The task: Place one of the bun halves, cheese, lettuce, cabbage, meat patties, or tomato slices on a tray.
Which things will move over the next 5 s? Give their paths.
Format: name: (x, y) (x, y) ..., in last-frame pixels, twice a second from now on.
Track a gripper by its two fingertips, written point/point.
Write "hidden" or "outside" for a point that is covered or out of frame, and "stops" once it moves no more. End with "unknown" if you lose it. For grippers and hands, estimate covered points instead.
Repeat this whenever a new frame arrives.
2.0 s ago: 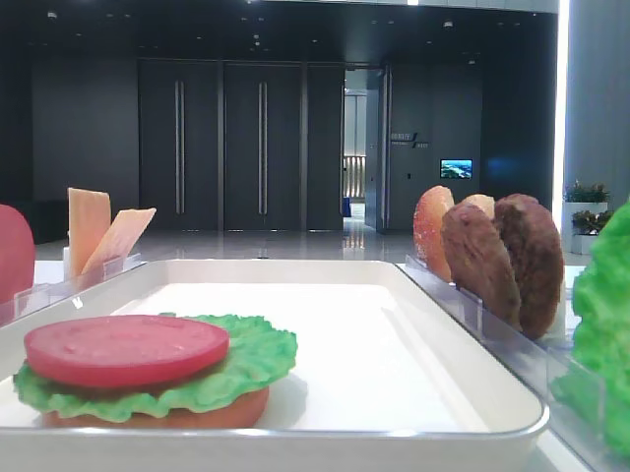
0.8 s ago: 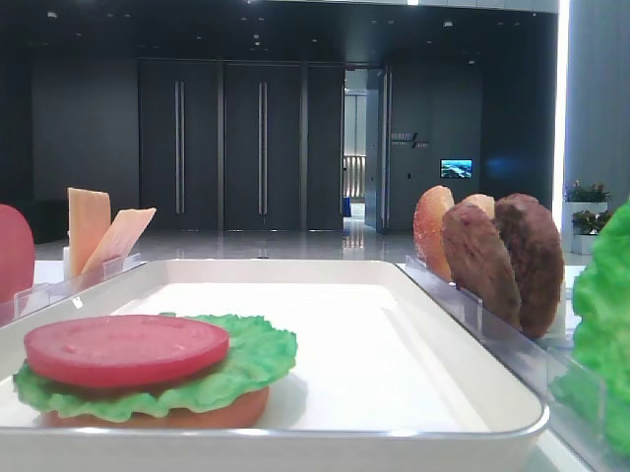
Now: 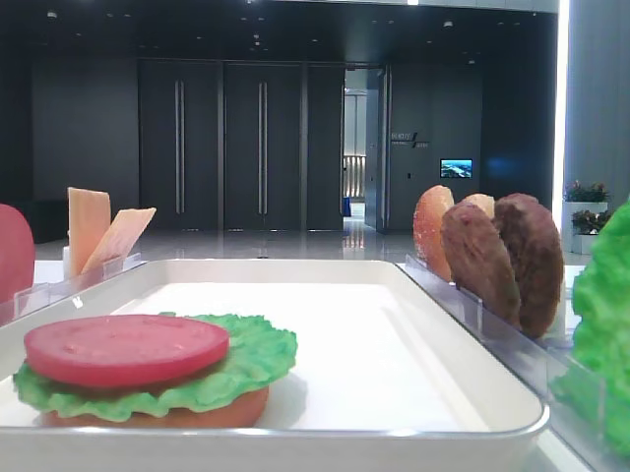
robot's right gripper: outside outside outside outside (525, 32)/(605, 54) (439, 74)/(517, 96) (441, 127)/(516, 139) (439, 152)/(510, 158) (420, 189)/(490, 195) (415, 220)/(484, 224) (428, 223)/(493, 223)

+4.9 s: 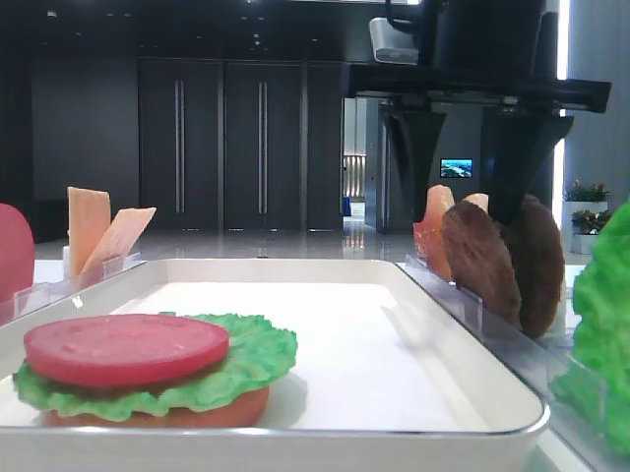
robot's right gripper: (422, 223)/(489, 224) (434, 223)/(497, 221) (425, 237)/(490, 237) (433, 245)/(481, 245) (442, 245)/(472, 245) (442, 239)/(472, 239) (441, 212)/(470, 211) (426, 232)/(457, 232) (412, 244)/(471, 241) (419, 243)/(479, 239) (432, 255)/(480, 251)

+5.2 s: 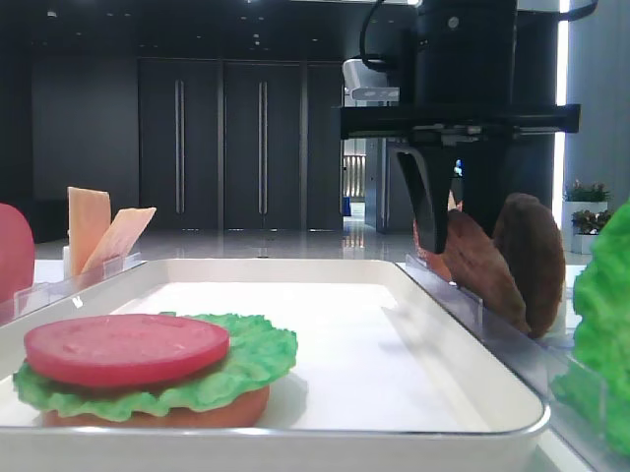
brown meat patty: (484, 272) (486, 267) (486, 254) (475, 158) (441, 63) (307, 18) (165, 23) (120, 96) (75, 169) (61, 222) (73, 235)
robot's right gripper: (438, 255)/(472, 252) (450, 249)/(471, 246) (455, 229)/(473, 227) (450, 131)/(467, 132) (436, 9)/(455, 16) outside outside (63, 29)/(85, 55) (41, 122)/(62, 144) (80, 168)/(100, 187) (90, 167)/(109, 187)

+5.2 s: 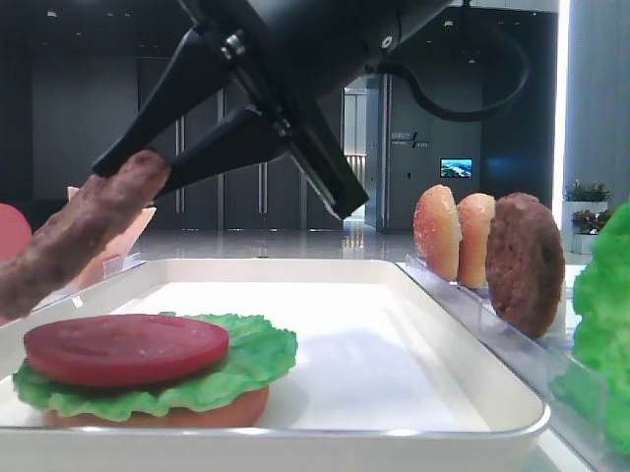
brown meat patty: (77, 236) (97, 255) (110, 273) (122, 281) (134, 297) (144, 324) stops
robot's right gripper: (101, 176)/(120, 196) (121, 203)/(139, 221) (141, 223)/(158, 239) (140, 225)/(170, 252) (142, 227)/(202, 277) (217, 212)/(273, 255) (295, 114)/(340, 157) (440, 90)/(481, 120) outside outside outside

